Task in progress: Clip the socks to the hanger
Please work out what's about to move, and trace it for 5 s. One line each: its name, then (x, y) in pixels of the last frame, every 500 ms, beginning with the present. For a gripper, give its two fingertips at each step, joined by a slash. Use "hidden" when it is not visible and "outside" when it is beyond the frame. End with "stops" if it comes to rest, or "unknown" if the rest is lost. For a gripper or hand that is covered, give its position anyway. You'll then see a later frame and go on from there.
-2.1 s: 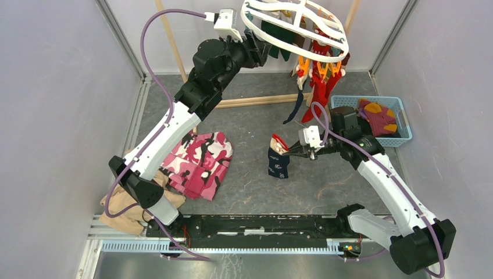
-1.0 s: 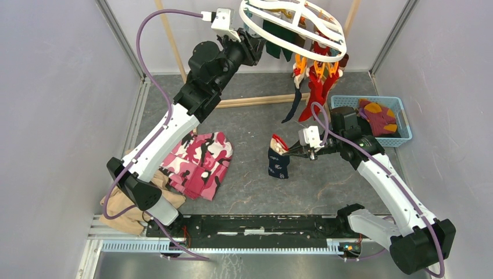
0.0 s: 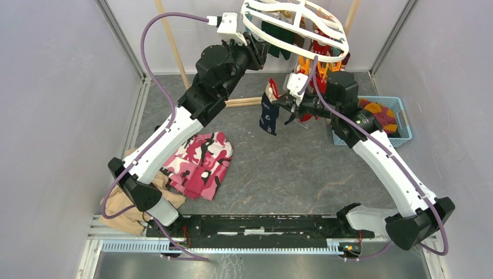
navy patterned sock with red and cream cuff: (270, 107) (264, 91) (261, 88) (262, 86) (260, 85) (262, 84) (265, 87) (269, 91) (282, 89) (296, 86) (309, 83)
white oval clip hanger: (295, 25) (295, 25) (296, 24) (297, 24) (297, 23) (297, 23) (298, 24) (300, 25) (302, 25) stops
green sock with white and orange cuff: (273, 37) (273, 37) (274, 36) (275, 36) (275, 35) (275, 35) (272, 35) (268, 35) (264, 38) (261, 41) (258, 44)
robot's left gripper: (263, 41)/(269, 41) (263, 41)/(269, 41) (264, 41)/(270, 41) (264, 41)/(270, 41) (264, 41)/(271, 41) (265, 41)/(271, 41) (260, 42)/(276, 42) (251, 51)/(272, 52) (234, 79)/(252, 86) (224, 102)/(241, 111) (226, 116)/(244, 128)
robot's right gripper: (273, 101)/(273, 101) (268, 80)/(268, 80) (264, 77)/(264, 77) (265, 73)/(265, 73) (264, 67)/(264, 67) (268, 66)/(268, 66) (268, 66)/(268, 66) (272, 73)/(272, 73) (303, 69)/(303, 69) (315, 67)/(315, 67) (326, 65)/(326, 65)

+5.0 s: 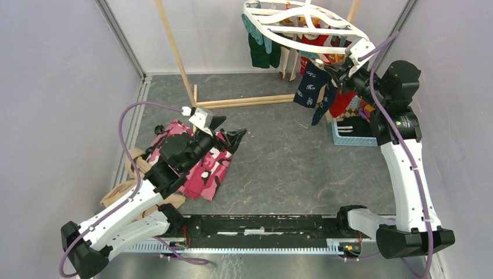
navy patterned sock with red and cream cuff: (310, 83) (315, 82) (312, 84) (309, 84) (307, 86) (305, 85) (301, 84) (295, 82) (302, 79) (318, 83) (324, 89)
white oval clip hanger: (306, 25) (305, 26) (304, 26) (303, 25) (303, 25) (303, 25) (302, 25) (295, 25) (294, 25) (297, 27) (298, 28)
green sock with white and orange cuff: (258, 45) (255, 44) (254, 44) (254, 42) (255, 43) (245, 39) (234, 34) (220, 33) (214, 34) (221, 40) (226, 46)
robot's left gripper: (227, 117)/(245, 128) (229, 98)/(247, 107) (231, 72)/(247, 81) (240, 57)/(253, 64) (244, 40)/(255, 45) (252, 43)/(252, 43) (226, 33)/(226, 33) (211, 34)/(211, 34) (205, 31)/(205, 31) (213, 34)/(213, 34) (224, 43)/(224, 43)
robot's right gripper: (327, 64)/(327, 64) (334, 63)/(334, 63) (328, 67)/(328, 67) (326, 67)/(326, 67) (324, 68)/(324, 68) (323, 68)/(323, 68) (311, 71)/(311, 71) (309, 65)/(309, 65) (318, 59)/(319, 58) (335, 61)/(341, 57) (353, 78)/(371, 64)

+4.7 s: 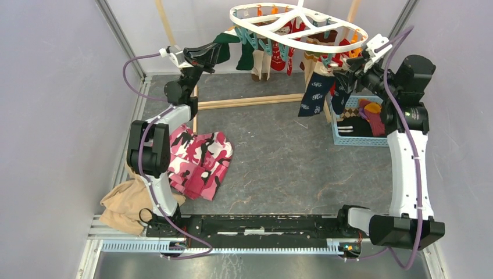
navy patterned sock with red and cream cuff: (317, 90) (331, 87) (308, 88) (322, 94) (296, 95) (308, 84) (327, 88) (337, 72) (340, 71) (339, 73) (329, 79)
white oval clip hanger: (298, 28) (299, 28) (298, 28) (292, 27) (280, 25) (293, 28) (292, 28) (291, 27) (292, 28) (289, 27) (286, 27)
green sock with white and orange cuff: (226, 44) (227, 47) (227, 47) (228, 47) (226, 47) (229, 60) (232, 66) (233, 74) stops
robot's left gripper: (221, 40)/(221, 40) (225, 44)/(225, 44) (225, 45)/(225, 45) (226, 46)/(226, 46) (224, 47)/(224, 47) (226, 55)/(226, 55) (228, 65)/(228, 65) (231, 75)/(231, 75) (231, 78)/(231, 78) (233, 74)/(233, 74) (236, 75)/(236, 75)
robot's right gripper: (335, 71)/(348, 60) (375, 76)/(391, 66) (376, 47)/(385, 41) (359, 40)/(364, 36) (339, 40)/(346, 35) (364, 40)/(389, 25) (367, 55)/(396, 38) (368, 69)/(396, 54) (363, 79)/(388, 65) (366, 55)/(387, 44) (346, 38)/(359, 29)

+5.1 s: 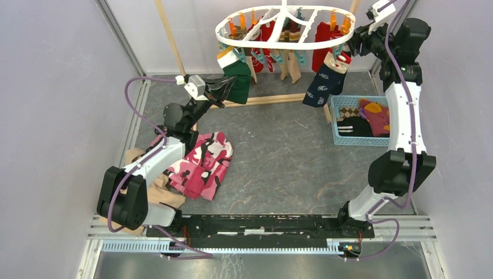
navy patterned sock with red and cream cuff: (326, 81) (320, 75) (319, 72) (326, 63) (328, 53) (329, 47) (326, 51) (323, 55) stops
white oval clip hanger: (285, 27) (269, 28) (268, 29) (276, 27) stops
green sock with white and orange cuff: (235, 76) (231, 76) (233, 77) (245, 83) (257, 83) (262, 85) (251, 89) (241, 92) (228, 99) (222, 102) (223, 100)
robot's left gripper: (236, 75)/(236, 75) (236, 76)/(236, 76) (244, 78)/(244, 78) (253, 81)/(253, 81) (275, 86)/(275, 86) (285, 83)/(285, 83) (275, 88)/(279, 93) (252, 94)/(262, 103) (230, 104)/(249, 117) (217, 122)/(236, 133) (209, 130)/(229, 140)
robot's right gripper: (345, 37)/(357, 29) (331, 32)/(343, 24) (360, 51)/(380, 41) (354, 66)/(375, 52) (352, 71)/(374, 56) (353, 75)/(375, 59) (349, 83)/(371, 66) (344, 92)/(365, 75) (340, 104)/(360, 86) (339, 113)/(358, 97) (346, 117)/(368, 104)

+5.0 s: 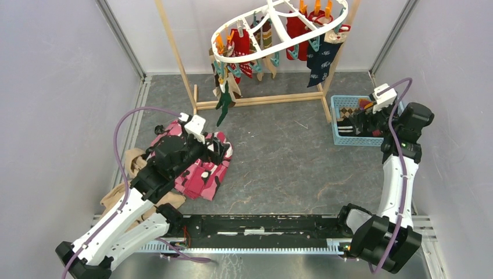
maroon, orange and purple sock: (378, 117) (378, 117) (378, 117) (378, 117) (378, 117) (378, 117) (378, 117) (377, 117) (379, 110) (378, 102) (374, 100)
robot's left gripper: (209, 133)/(228, 144) (202, 137)/(222, 146) (195, 136)/(215, 142) (198, 136)/(217, 143) (197, 135)/(216, 142) (196, 135)/(215, 142) (197, 136)/(215, 142) (197, 135)/(215, 142) (197, 135)/(215, 142) (199, 135)/(217, 142) (205, 133)/(222, 144)
robot's right gripper: (350, 115)/(373, 104) (350, 111)/(370, 102) (350, 117)/(370, 110) (357, 117)/(378, 115) (370, 114)/(385, 116) (374, 111)/(387, 112) (375, 115)/(383, 115) (376, 117)/(376, 117) (384, 99)/(384, 99) (383, 89)/(383, 89) (380, 82)/(380, 82)

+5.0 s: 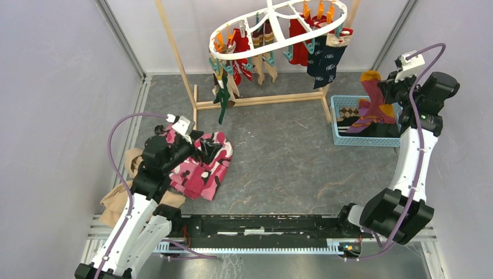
maroon, orange and purple sock: (374, 101) (374, 91) (339, 111) (304, 131) (299, 137) (297, 135) (290, 139) (262, 149) (264, 147) (267, 144) (267, 141)
robot's left gripper: (204, 133)/(221, 144) (214, 133)/(227, 145) (232, 148)/(239, 161) (254, 156)/(262, 173) (278, 143)/(290, 161) (294, 142)/(300, 149) (290, 148)/(290, 148) (268, 139)/(268, 139) (268, 137)/(268, 137) (270, 132)/(270, 132) (270, 132)/(270, 132)
robot's right gripper: (380, 82)/(380, 82) (378, 71)/(378, 71) (349, 81)/(349, 81) (306, 116)/(306, 116) (298, 122)/(298, 122) (296, 122)/(296, 122) (297, 122)/(300, 111) (297, 152)/(292, 126) (287, 154)/(283, 134) (281, 152)/(280, 137) (275, 150)/(275, 138)

